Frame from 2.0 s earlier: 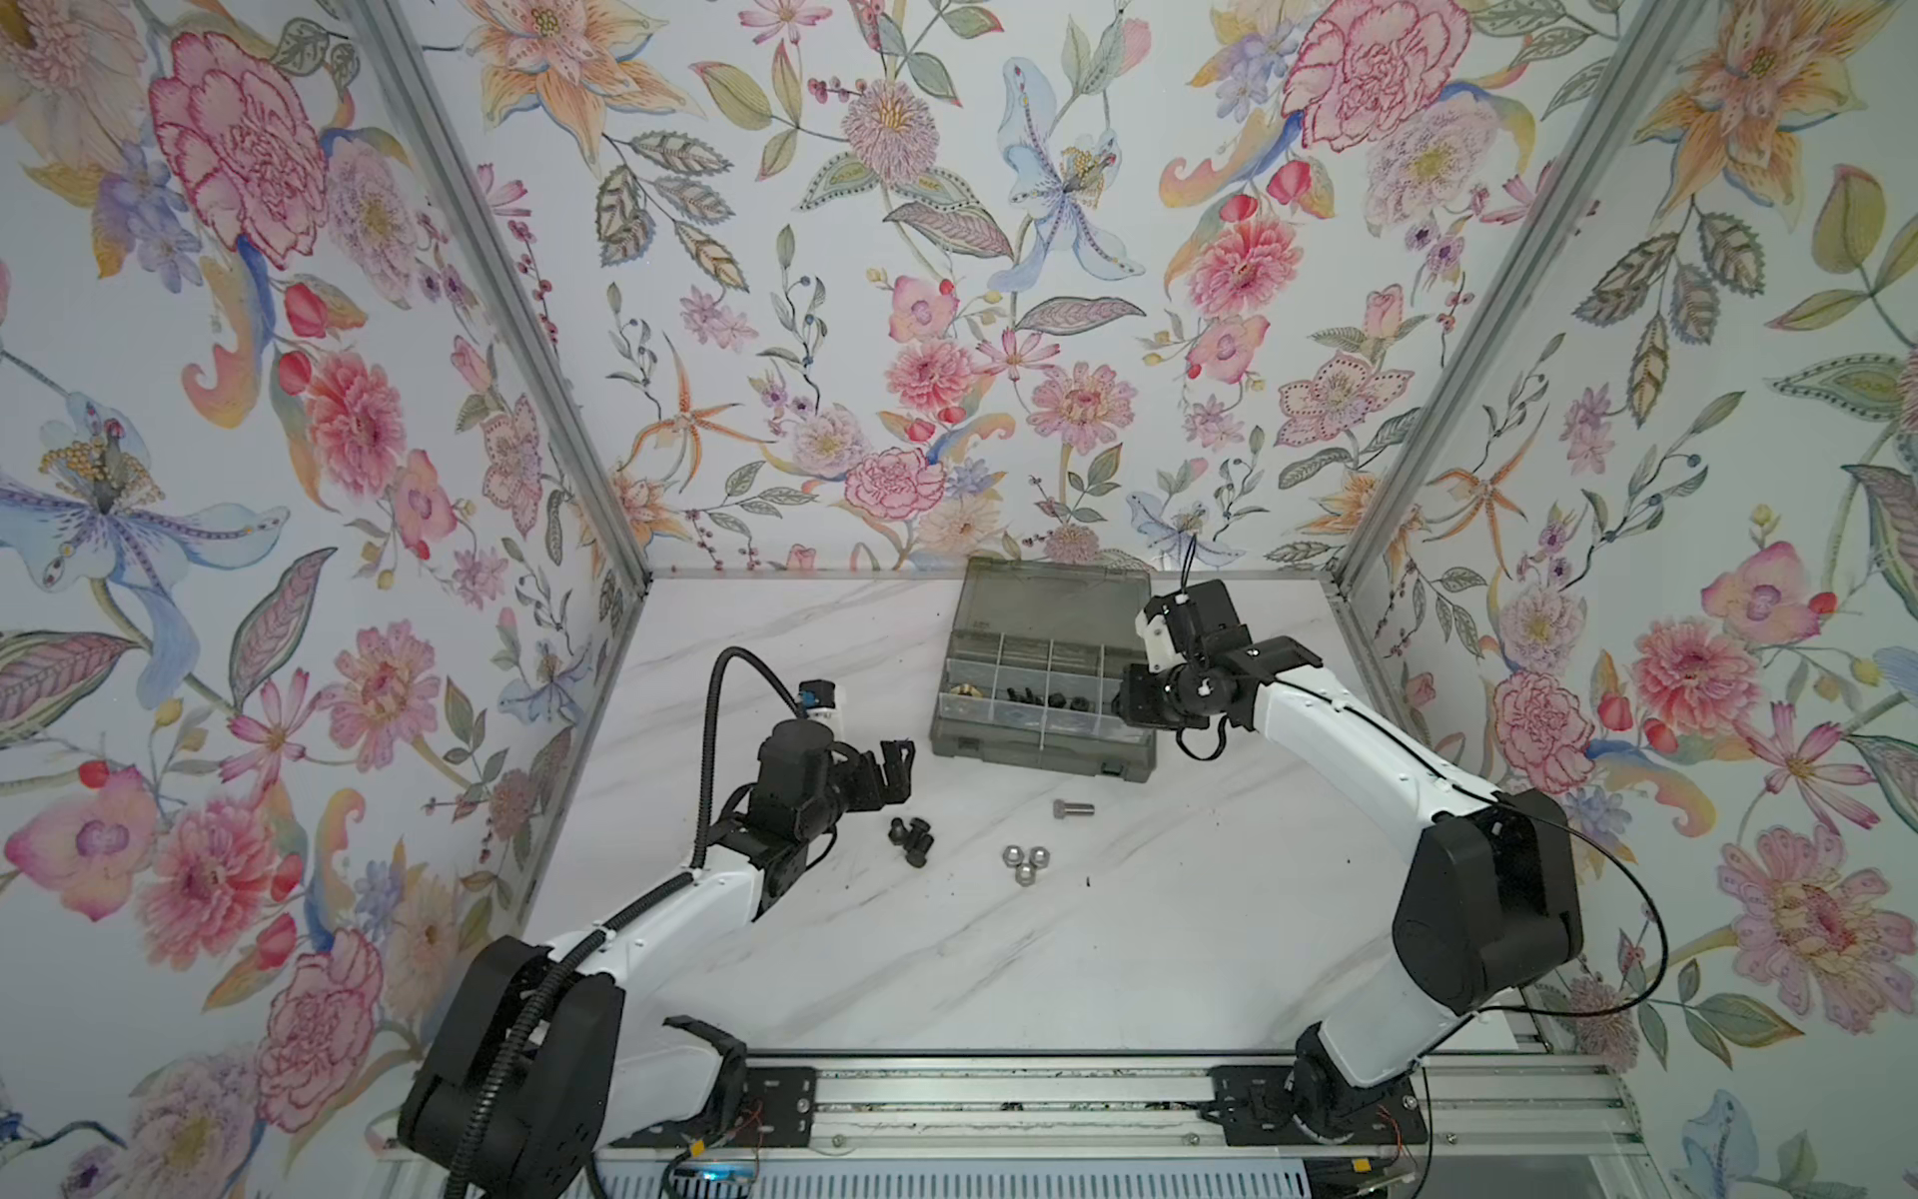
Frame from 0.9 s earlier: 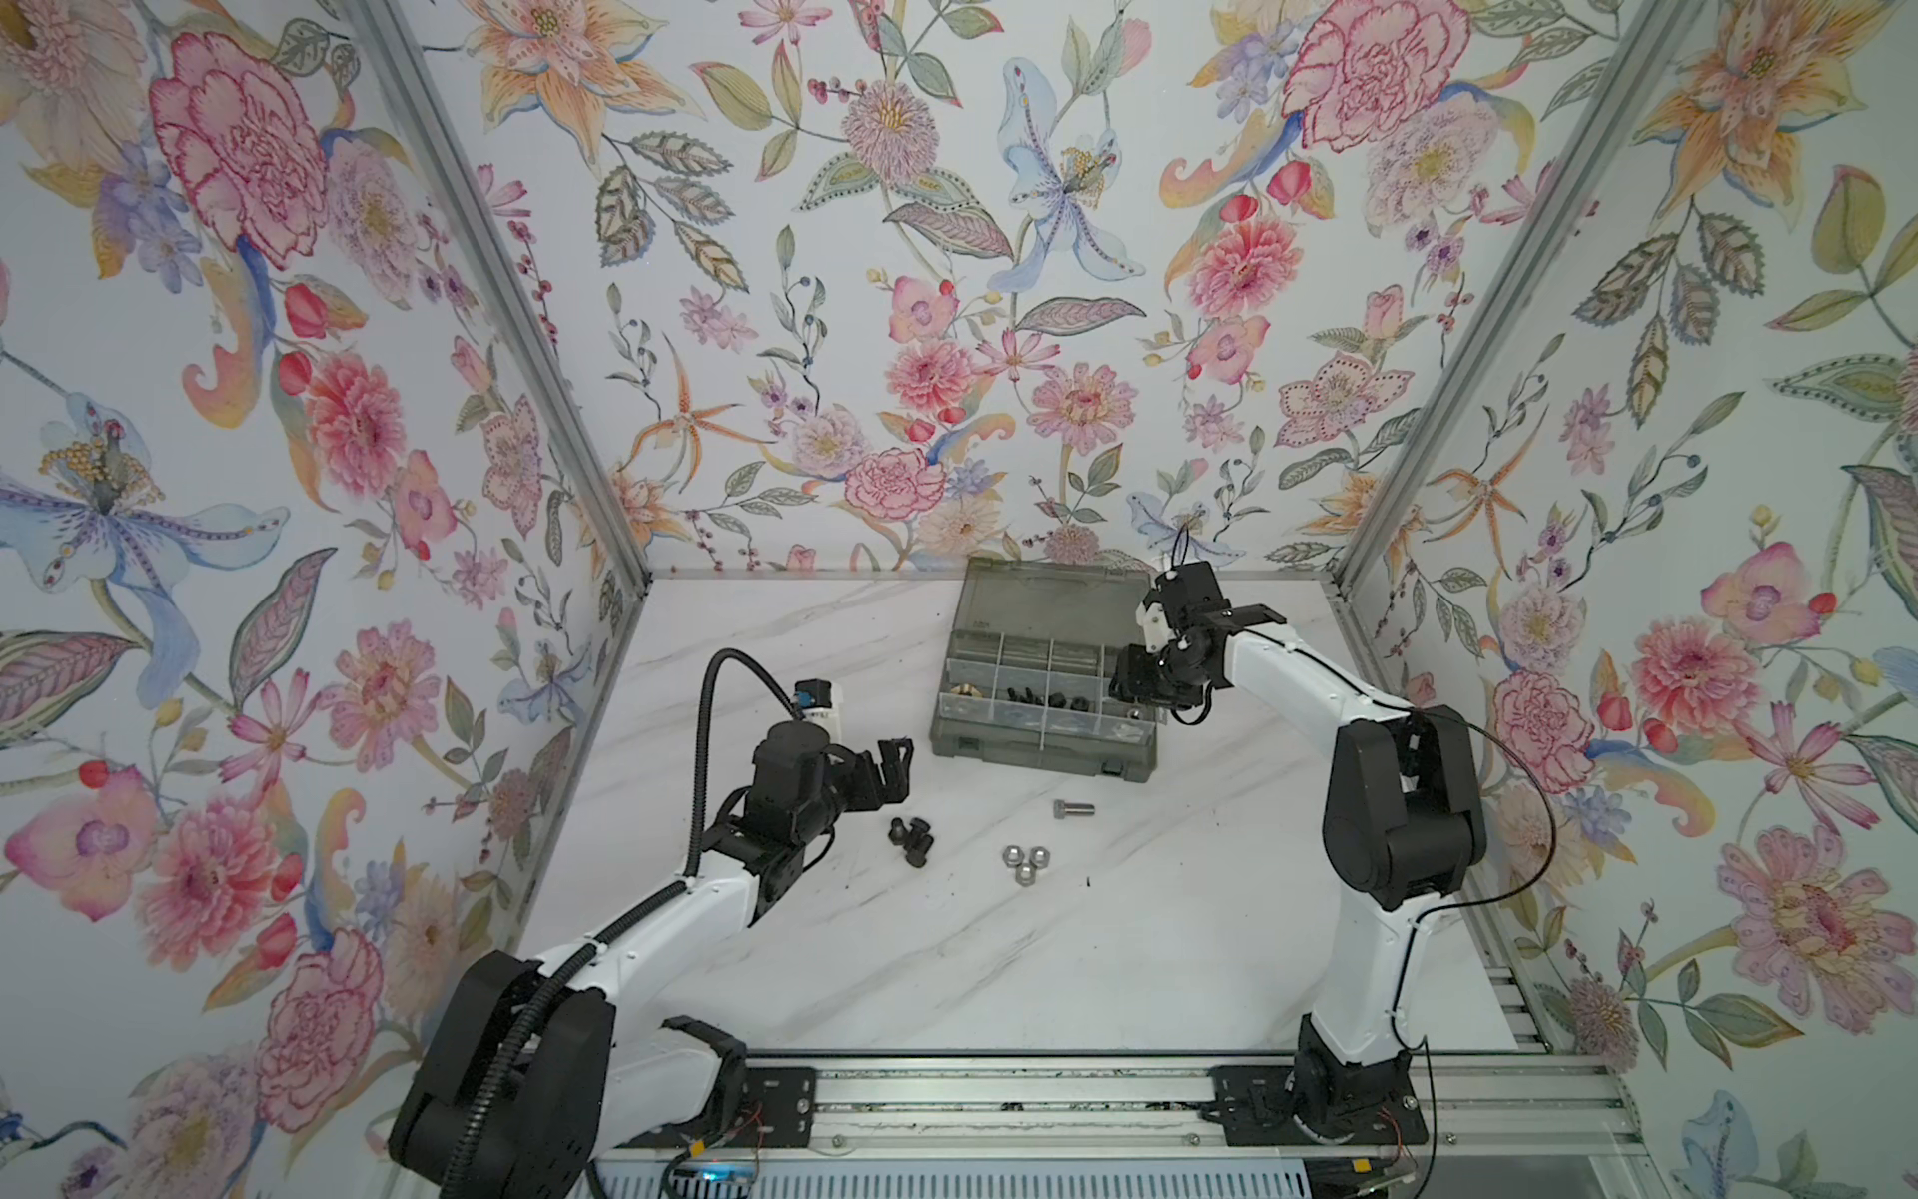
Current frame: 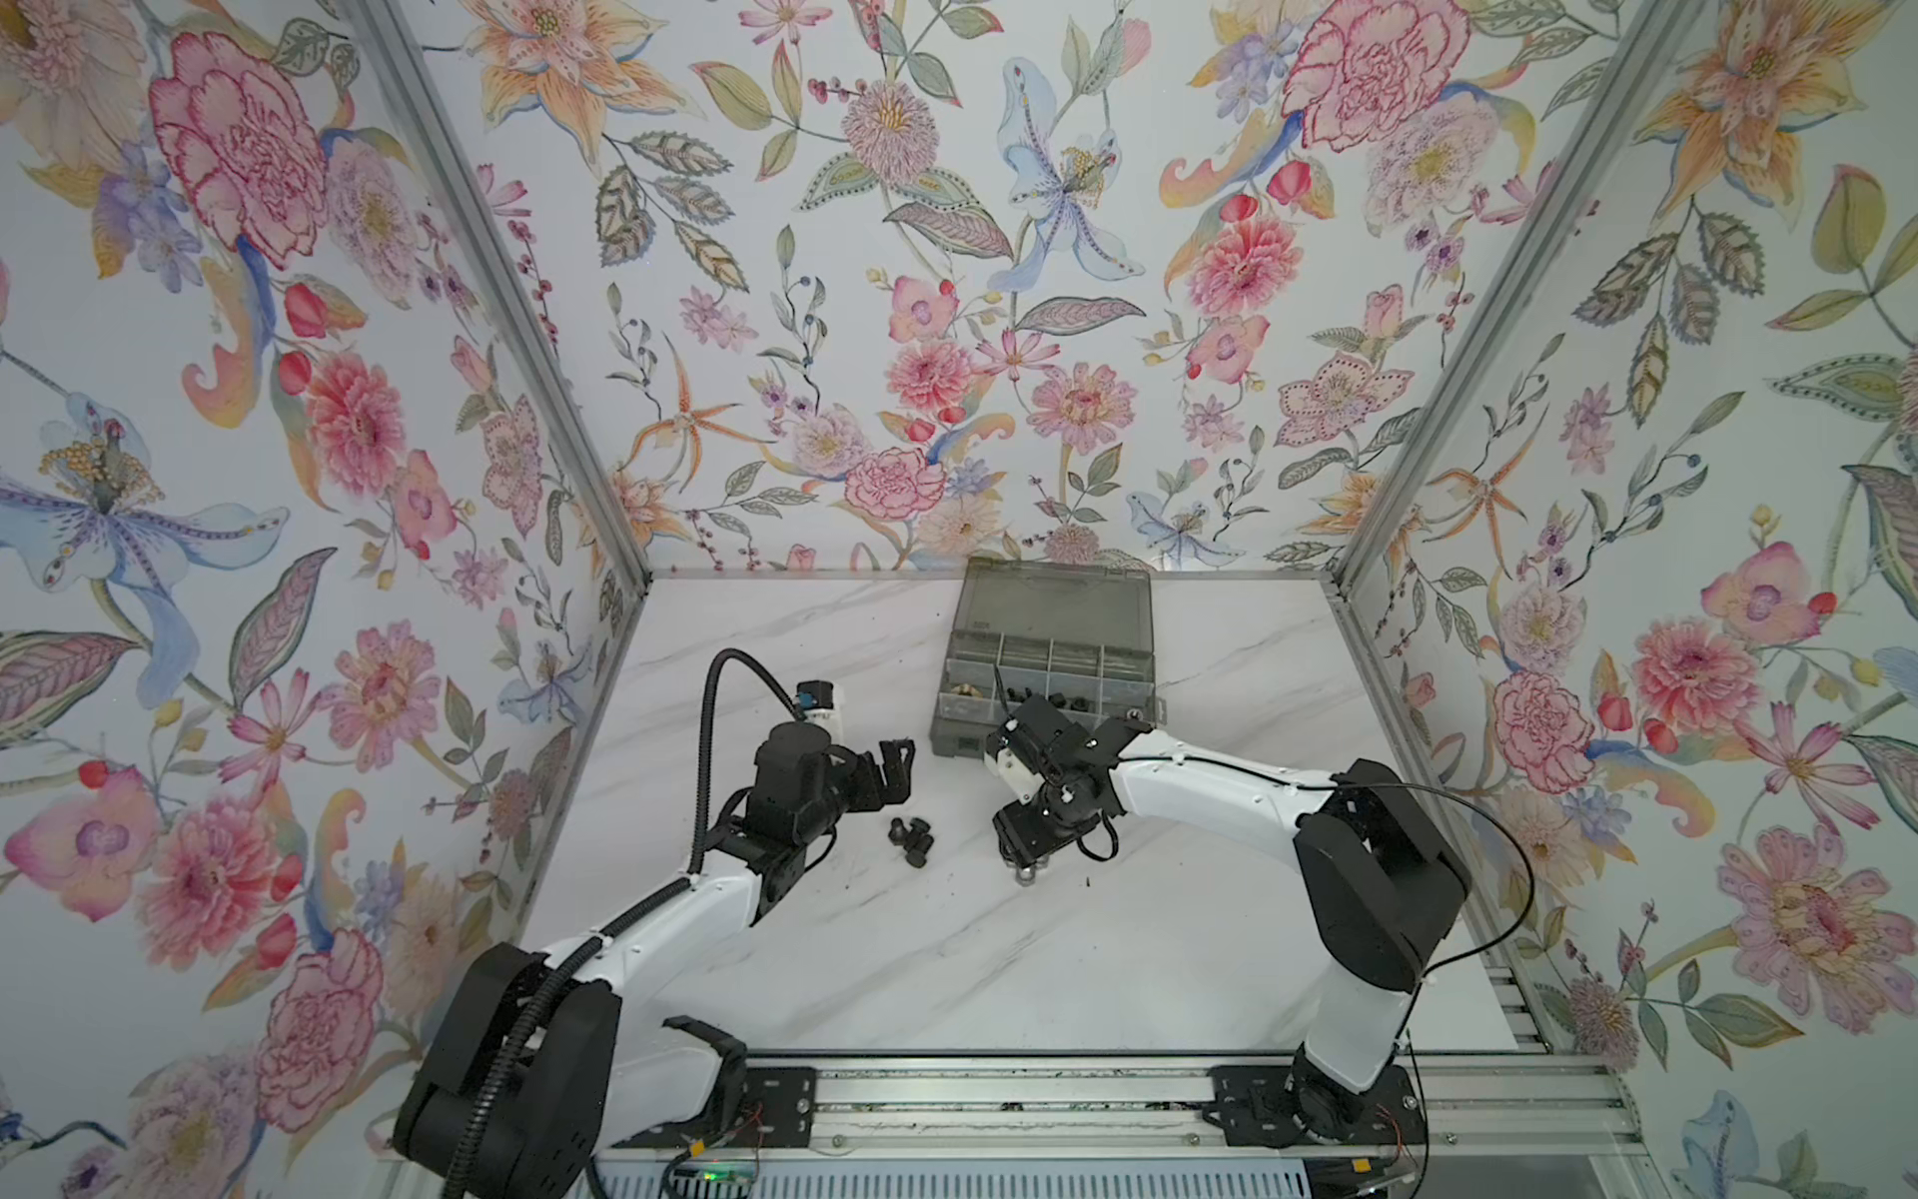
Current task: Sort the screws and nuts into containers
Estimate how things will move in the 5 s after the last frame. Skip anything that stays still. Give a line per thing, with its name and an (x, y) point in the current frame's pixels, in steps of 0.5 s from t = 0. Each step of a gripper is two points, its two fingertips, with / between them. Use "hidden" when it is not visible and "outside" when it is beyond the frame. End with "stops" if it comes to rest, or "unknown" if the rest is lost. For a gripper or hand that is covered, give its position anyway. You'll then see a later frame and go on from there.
right gripper: (998, 848)/(1019, 866) (991, 857)/(1014, 875) (997, 853)/(1016, 869) (1023, 822)/(1035, 833) (1106, 704)/(1118, 713) (1101, 717)/(1114, 727) (1064, 779)/(1080, 794) (1036, 865)/(1057, 883) (1032, 871)/(1053, 892) stops

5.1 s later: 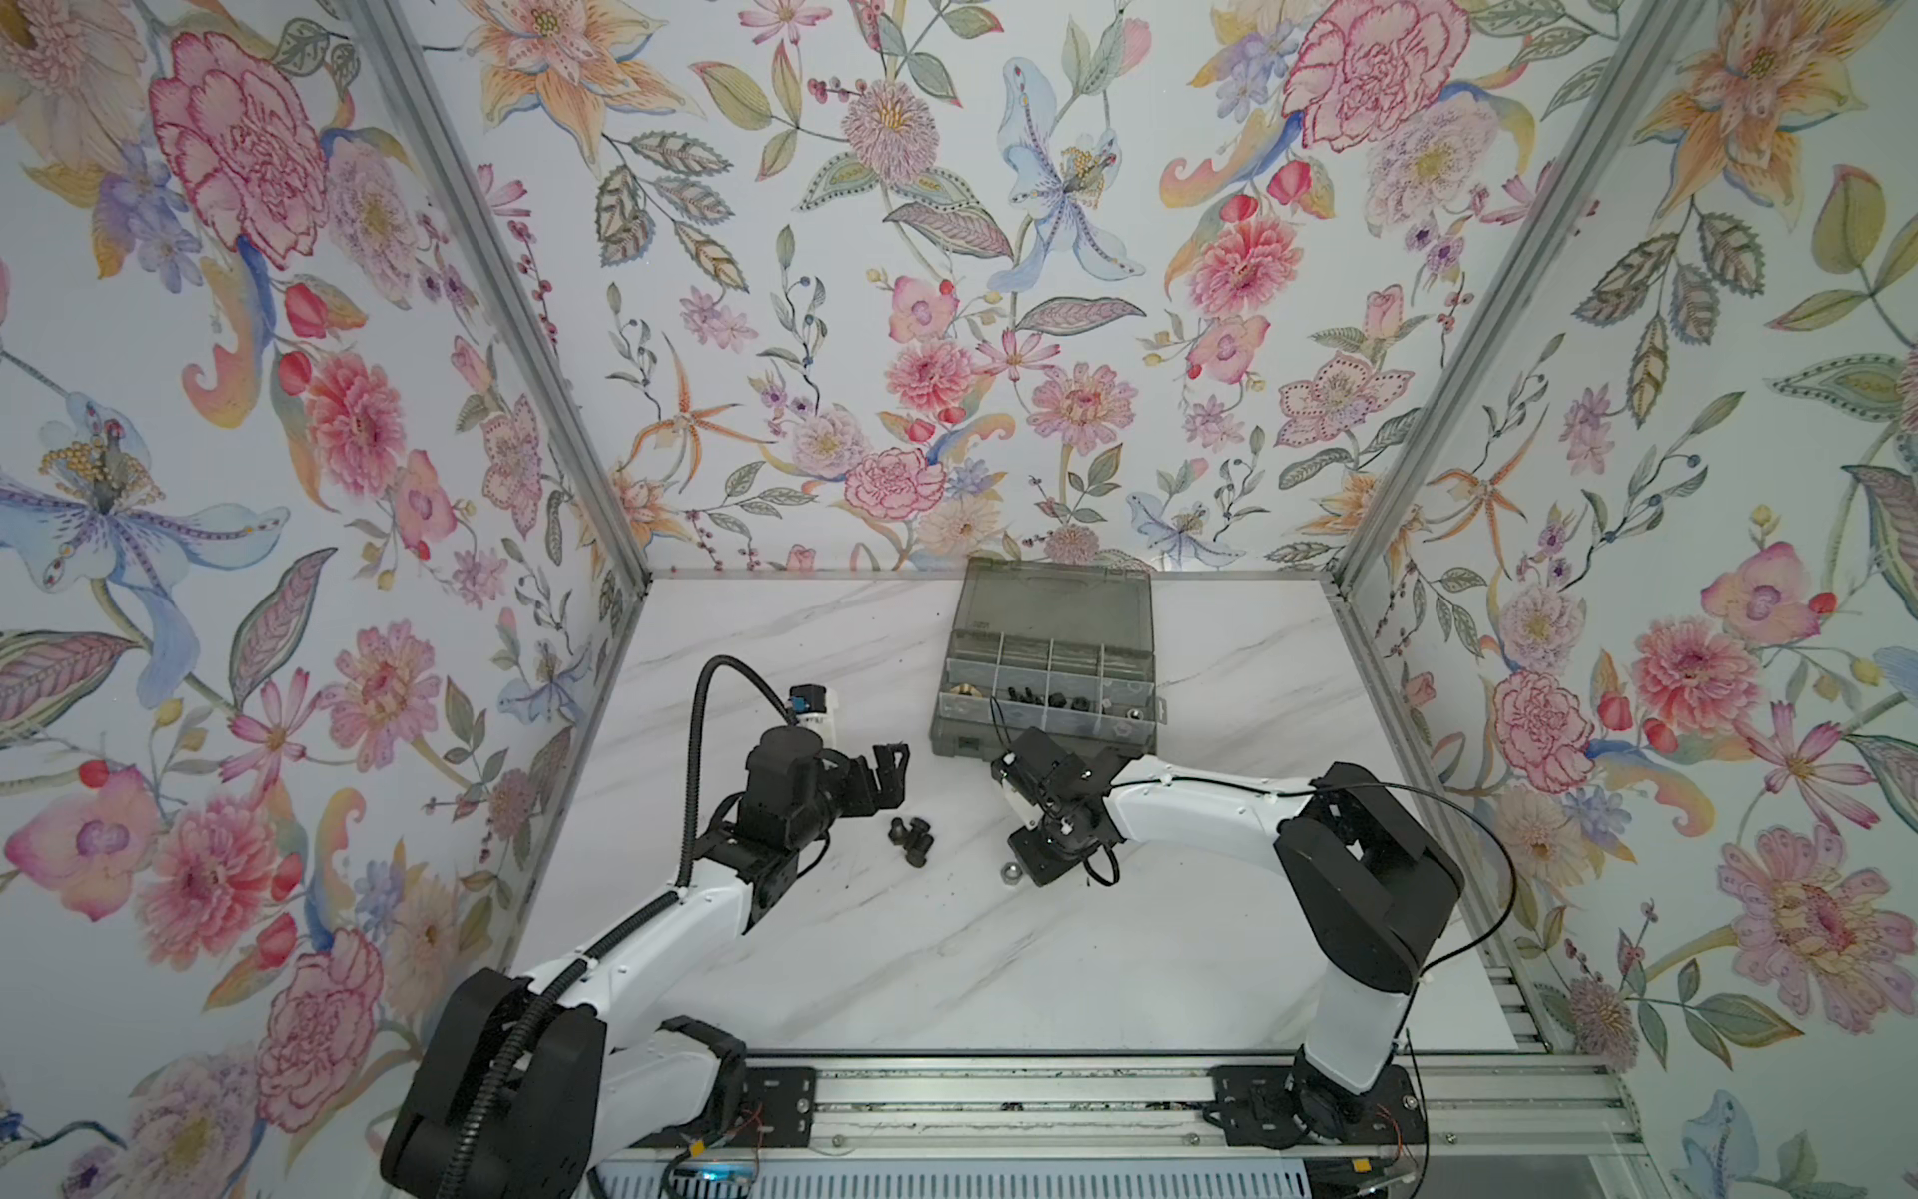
right gripper: (1025, 869)/(1040, 884) (1025, 869)/(1040, 884) (1043, 845)/(1058, 860) (1118, 692)/(1130, 704) (1125, 690)/(1137, 699) (1121, 692)/(1133, 701) (1086, 729)/(1105, 745) (1021, 827)/(1042, 845) (990, 874)/(1011, 893) stops

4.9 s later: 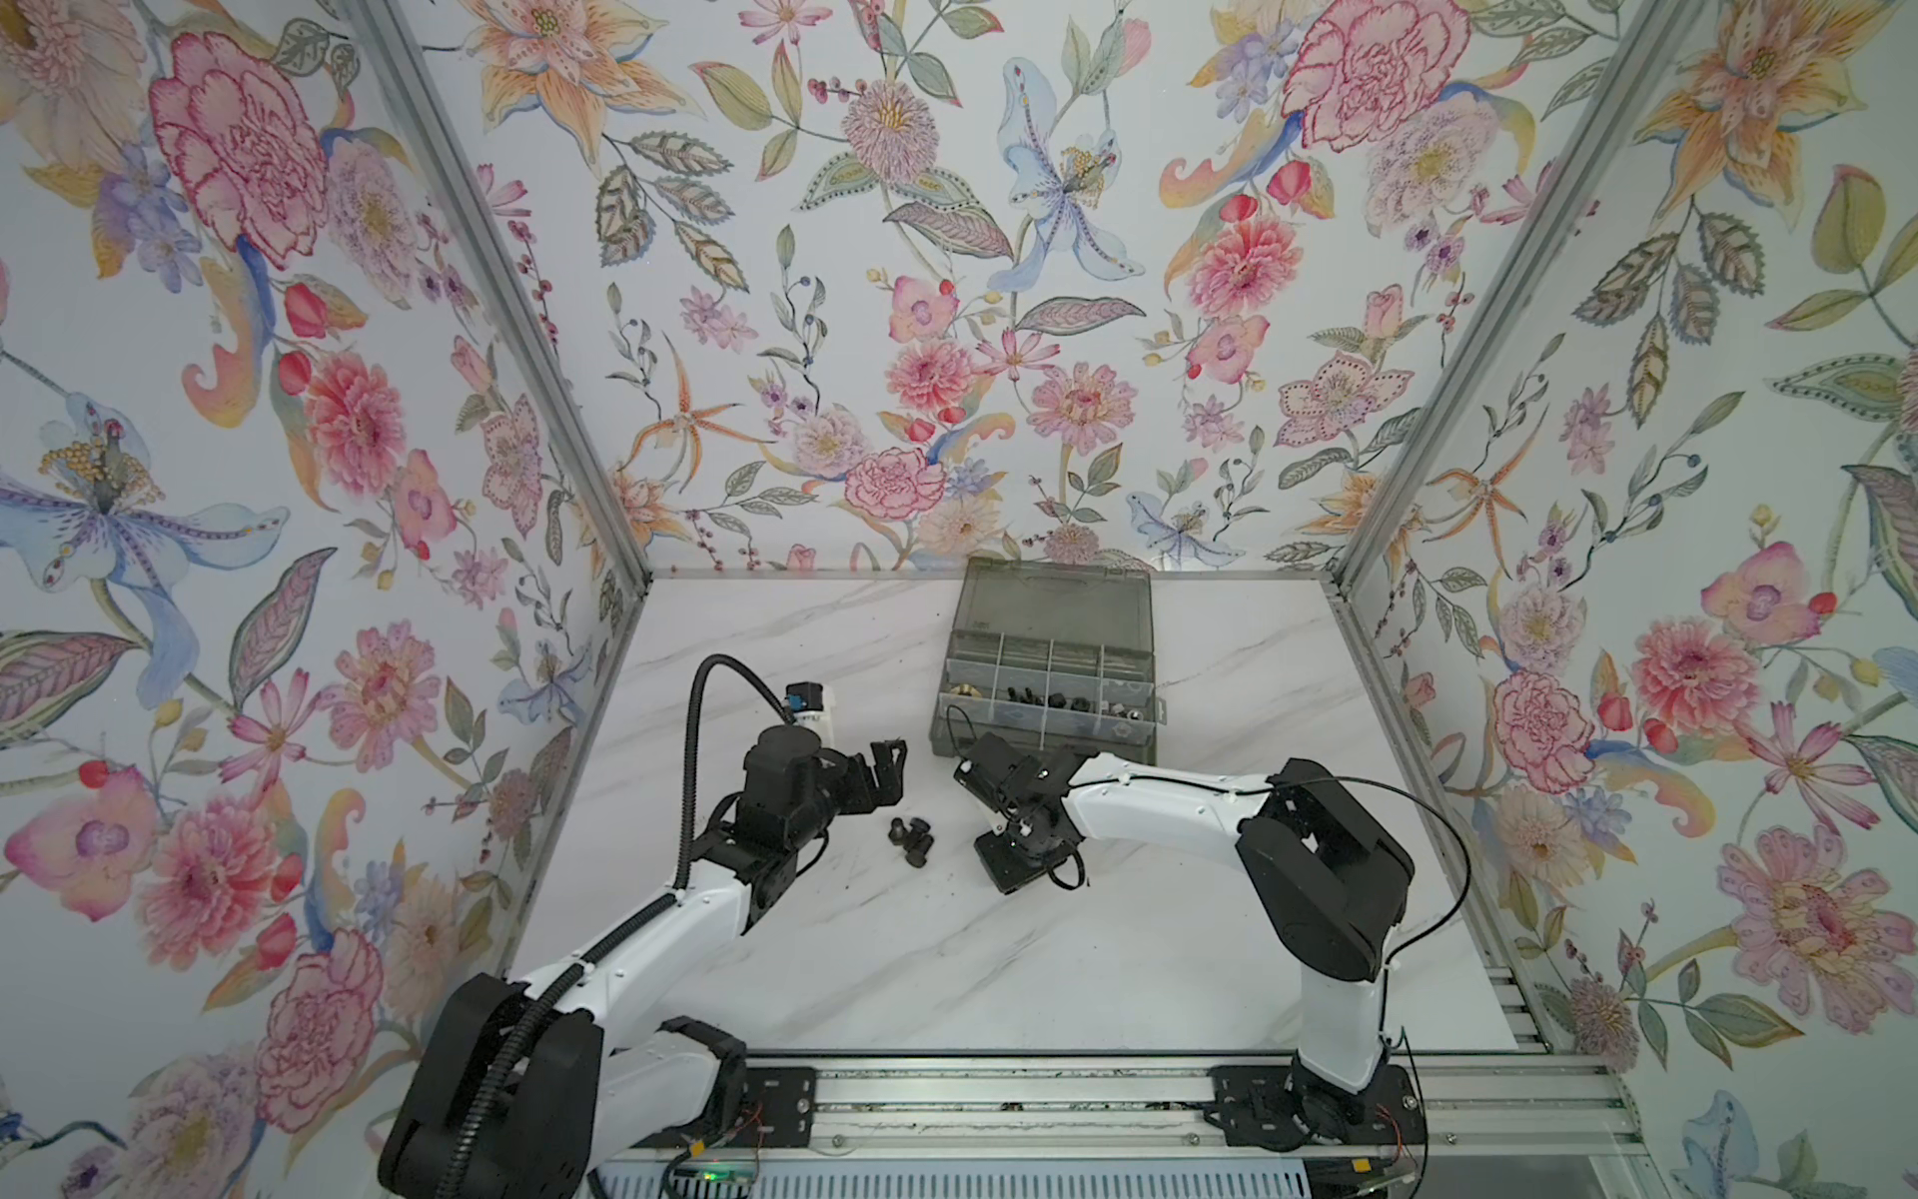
left gripper: (905, 743)/(899, 794) (902, 743)/(899, 794) (902, 743)/(899, 794) (902, 743)/(899, 794) (902, 743)/(899, 794) (902, 743)/(899, 794) (898, 743)/(895, 794) (885, 747)/(880, 798) (863, 753)/(857, 804) stops
right gripper: (989, 872)/(1004, 890) (992, 869)/(1007, 887) (1084, 734)/(1096, 743) (1114, 694)/(1126, 704) (1109, 689)/(1125, 702) (1086, 700)/(1104, 717) (1038, 763)/(1058, 781) (978, 818)/(1002, 835) (911, 834)/(937, 851) (885, 833)/(907, 848) (883, 835)/(899, 845)

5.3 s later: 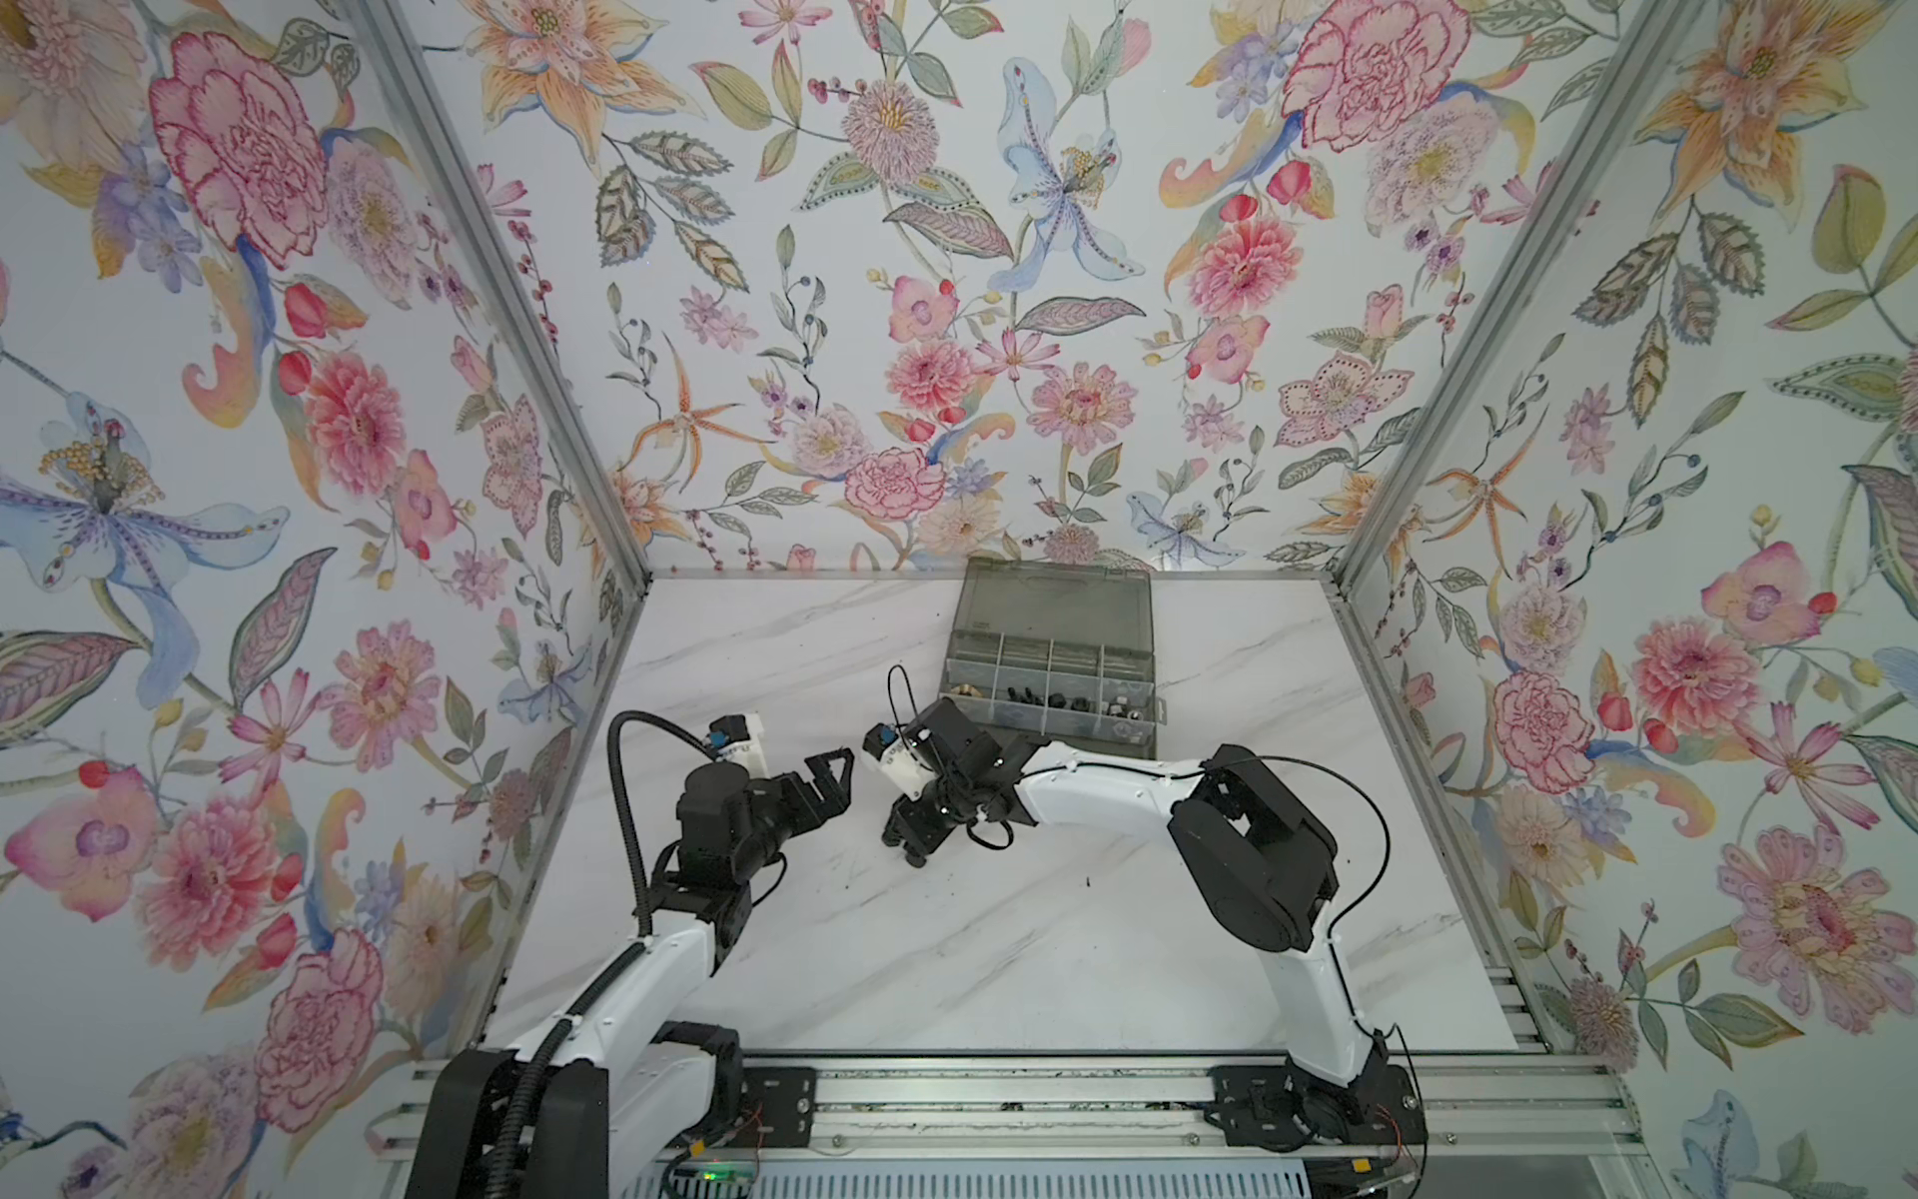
black nut: (893, 833) (948, 742) hidden hidden hidden hidden hidden hidden (1016, 695) stops
left gripper: (851, 755)/(845, 806) (851, 755)/(845, 806) (851, 755)/(845, 806) (851, 755)/(845, 806) (851, 755)/(845, 806) (851, 755)/(845, 806) (858, 757)/(854, 806) (874, 758)/(872, 805) (893, 758)/(893, 803) stops
right gripper: (884, 836)/(896, 845) (939, 742)/(951, 754) (984, 712)/(996, 722) (972, 739)/(991, 753) (948, 774)/(975, 795) (922, 824)/(950, 845) (939, 827)/(966, 848) (989, 817)/(1011, 840) (1043, 815)/(1064, 842) (1047, 823)/(1074, 841) (1052, 830)/(1085, 839)

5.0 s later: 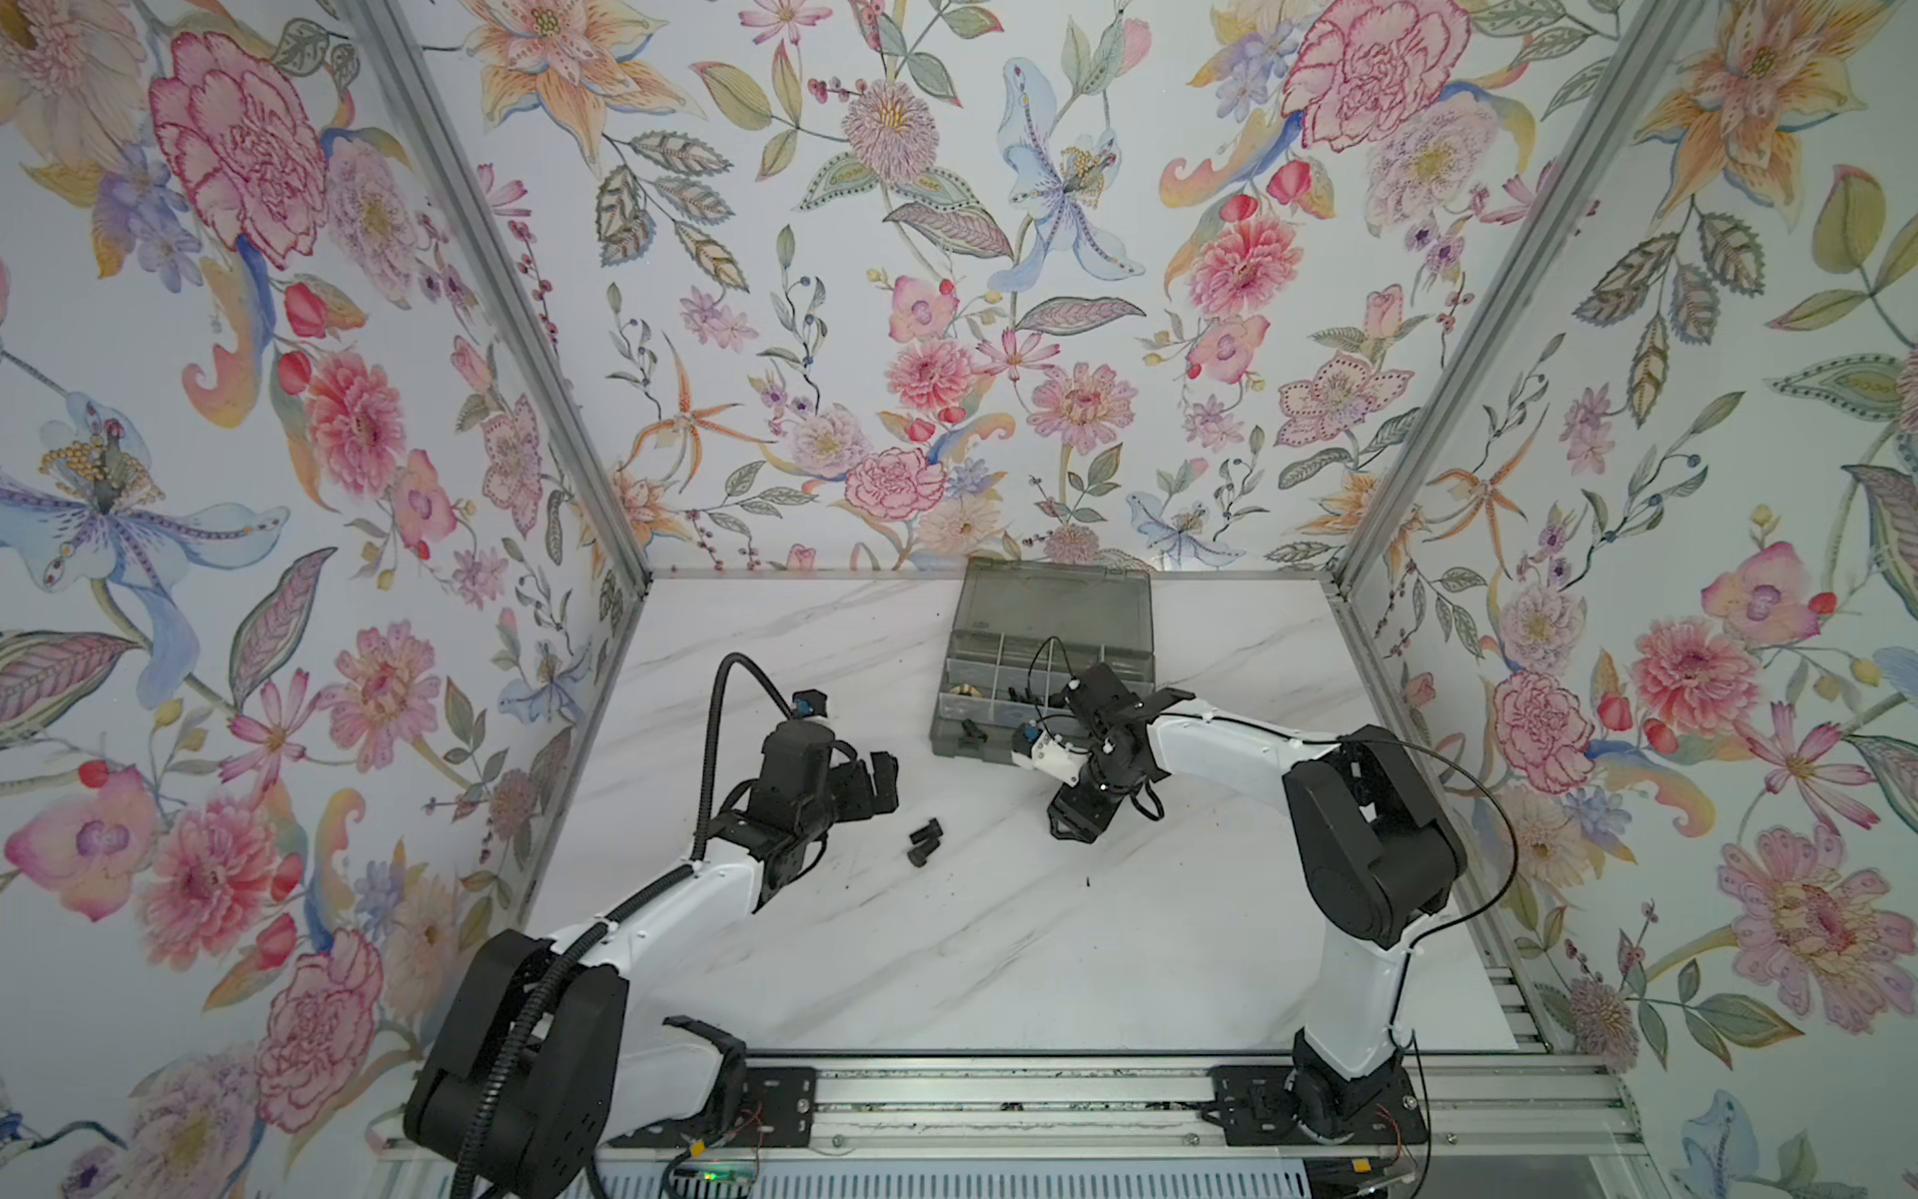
left gripper: (893, 761)/(893, 806) (904, 765)/(902, 810) (924, 770)/(918, 817) (953, 788)/(939, 836) (957, 811)/(937, 853) (958, 818)/(937, 860) (957, 817)/(934, 859) (952, 816)/(931, 854) (947, 818)/(930, 851) (943, 813)/(929, 843) (950, 785)/(942, 812)
right gripper: (1052, 830)/(1085, 839) (1050, 829)/(1083, 838) (1046, 810)/(1081, 822) (1042, 777)/(1081, 795) (1046, 781)/(1087, 799) stops

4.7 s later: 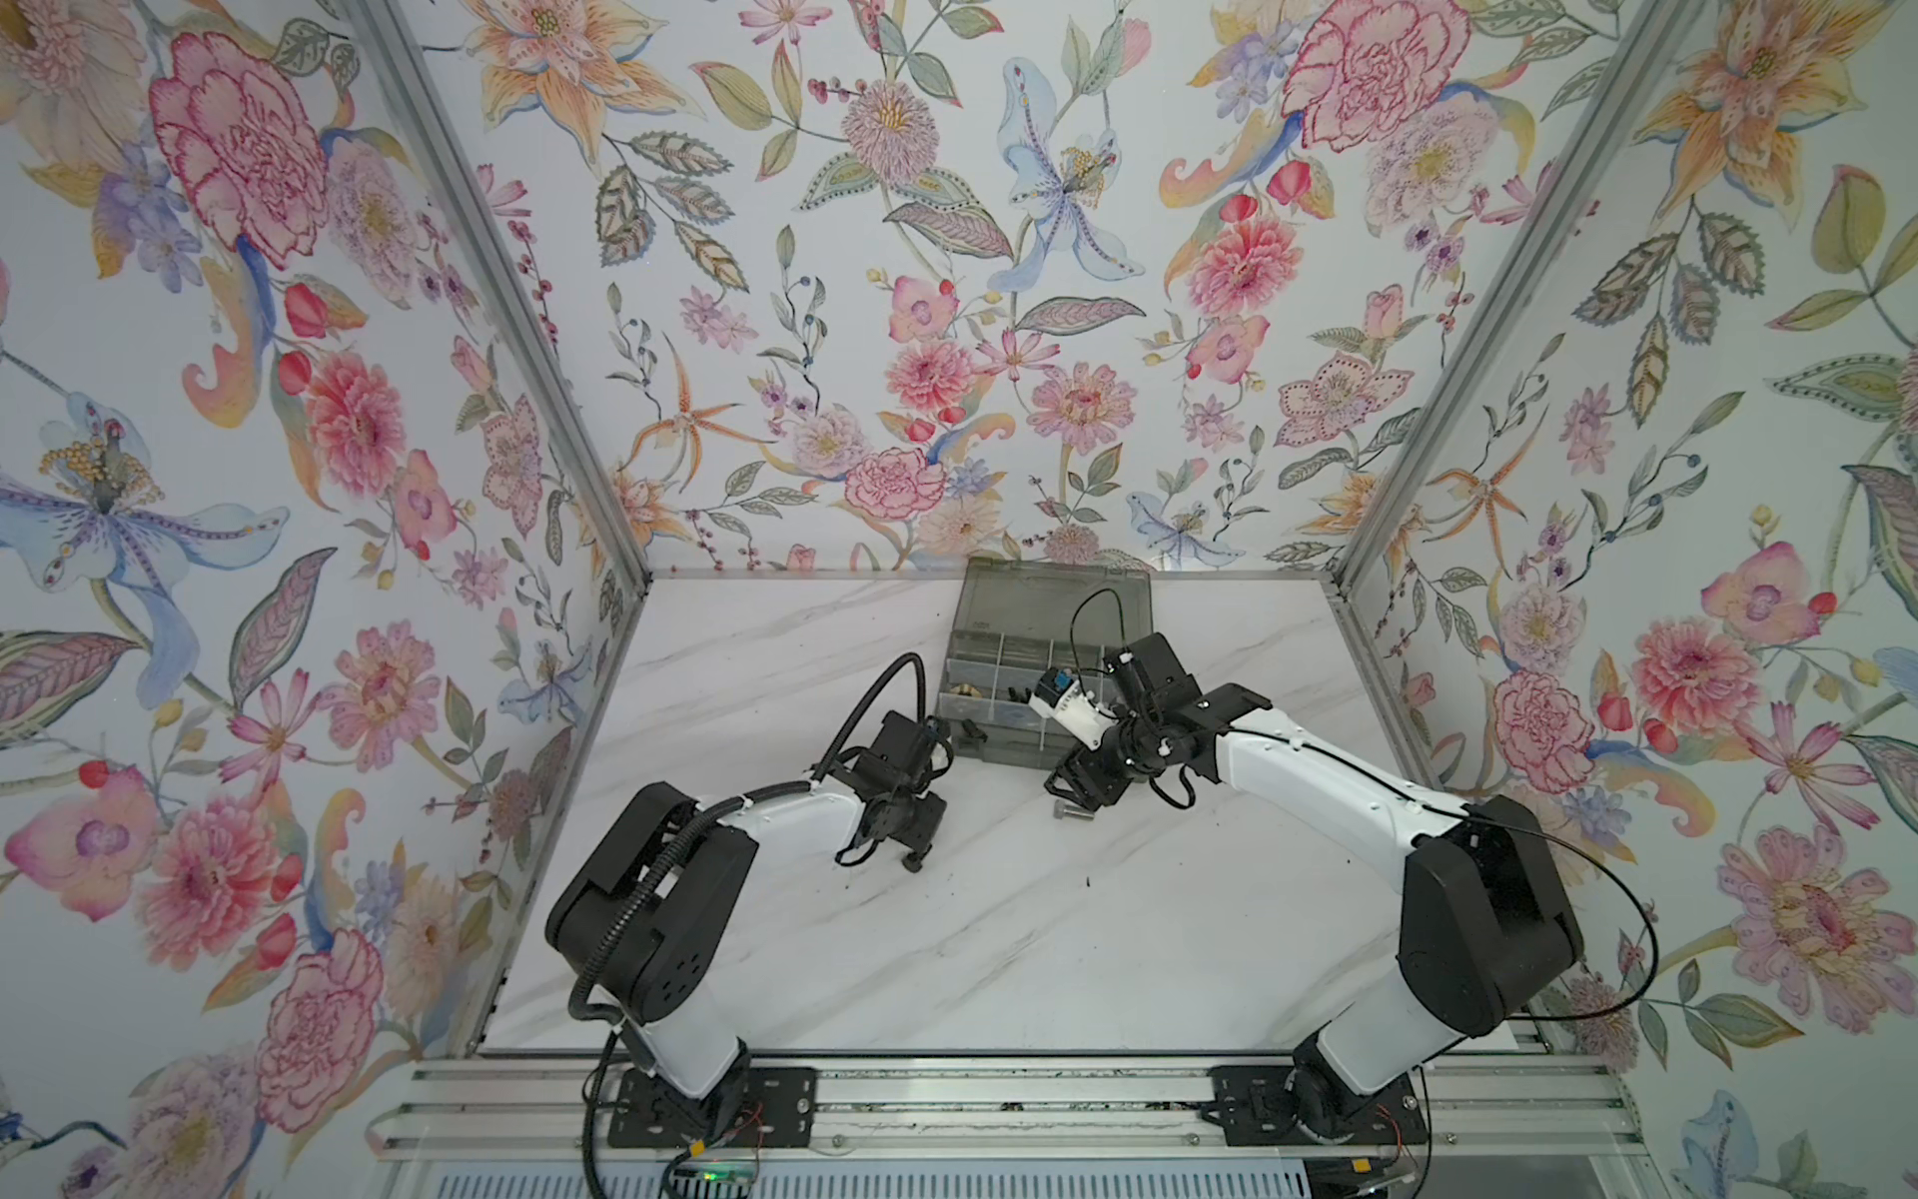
left gripper: (941, 806)/(929, 836) (958, 766)/(953, 791) (975, 725)/(977, 746) (977, 722)/(980, 740) (981, 705)/(978, 743) (979, 745)/(968, 794) (974, 809)/(960, 860) (964, 851)/(949, 904) (954, 856)/(939, 905) stops

